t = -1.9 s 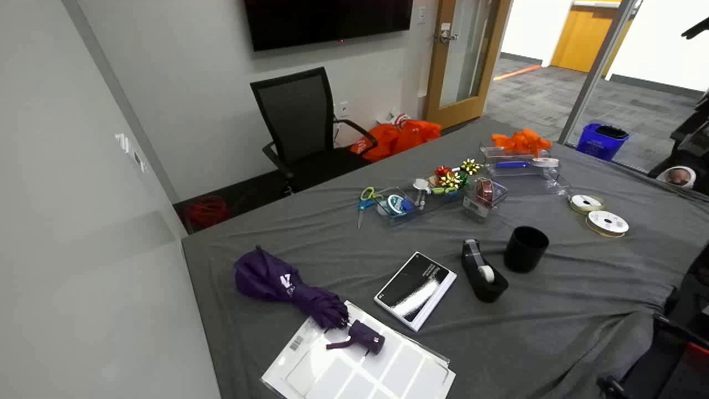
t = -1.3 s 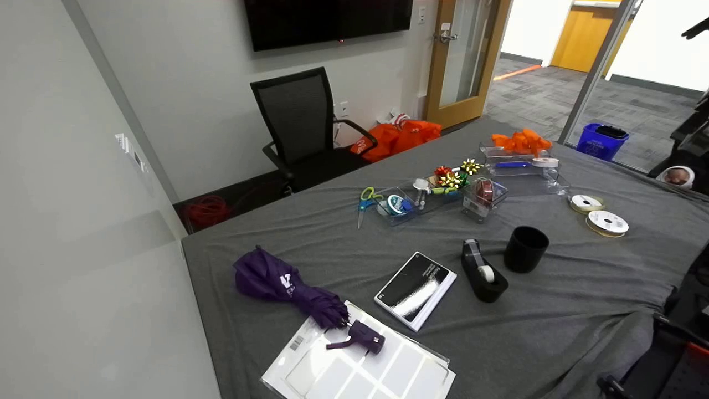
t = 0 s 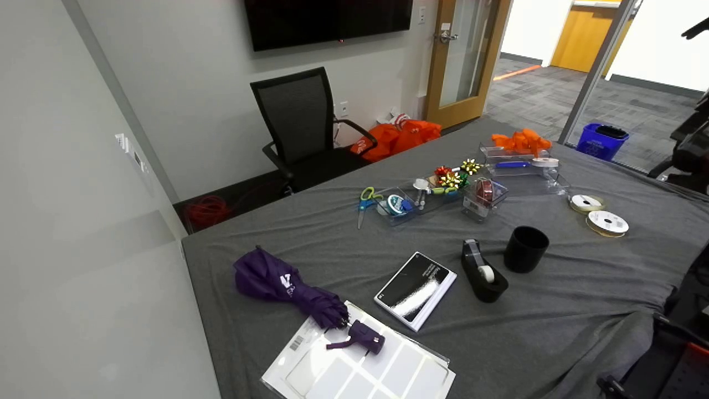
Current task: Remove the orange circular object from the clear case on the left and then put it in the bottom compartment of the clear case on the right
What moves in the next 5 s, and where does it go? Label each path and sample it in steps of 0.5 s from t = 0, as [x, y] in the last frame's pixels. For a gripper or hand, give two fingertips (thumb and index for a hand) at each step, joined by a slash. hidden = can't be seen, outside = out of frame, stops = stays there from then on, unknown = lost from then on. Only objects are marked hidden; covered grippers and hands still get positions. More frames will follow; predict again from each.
operator's hand: outside outside [687, 141]/[684, 153] [691, 138]/[690, 150] [695, 133]/[696, 146] [693, 128]/[695, 139] [693, 124]/[696, 134] [700, 124]/[702, 134] [699, 112]/[701, 122] [690, 104]/[692, 113] [678, 123]/[681, 132]
gripper: [677, 135]/[687, 149] [677, 135]/[687, 149] [654, 113]/[646, 116] [614, 96]/[584, 87] [595, 103]/[557, 91] [596, 102]/[557, 91] [588, 106]/[545, 101] [564, 112]/[525, 117] [548, 98]/[514, 105] [538, 102]/[506, 104] [524, 128]/[497, 122]

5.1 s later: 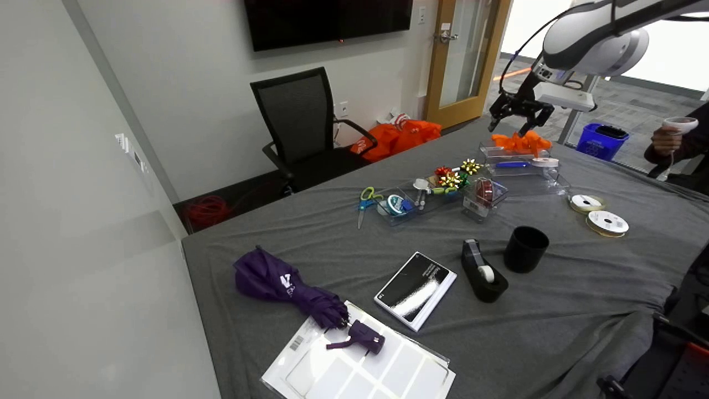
orange ribbon spool: [484, 193] [484, 193] [484, 193] [484, 193] [485, 193] [489, 189] [507, 170] [536, 149] [561, 132] [558, 145] [556, 155]
operator's hand: [675, 129]/[678, 136] [673, 142]/[676, 153] [680, 148]/[682, 161] [686, 151]/[690, 164] [691, 150]/[695, 164] [703, 129]/[707, 141] outside outside [704, 133]/[707, 143] [704, 150]/[707, 159] [704, 155]/[707, 164]
gripper: [520, 135]/[493, 130] [505, 157]/[478, 153] [499, 172]/[472, 169] [500, 180]/[478, 178] [494, 185]/[486, 184] [495, 181]/[487, 181] [515, 156]/[507, 155] [548, 126]/[540, 126] [567, 117]/[560, 120] [558, 132]/[553, 136] [554, 144]/[551, 150]

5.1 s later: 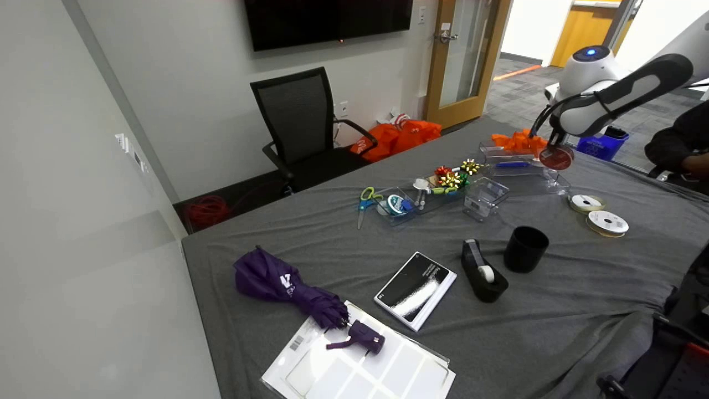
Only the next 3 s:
orange ribbon spool: [556, 157] [559, 158] [558, 160] [558, 162] [558, 171] [558, 182] [558, 192]
gripper: [554, 145]/[552, 151] [557, 145]/[555, 151] [550, 152]/[550, 159] [549, 158]/[549, 165] [550, 152]/[550, 171] [551, 150]/[550, 172] [550, 158]/[542, 176]

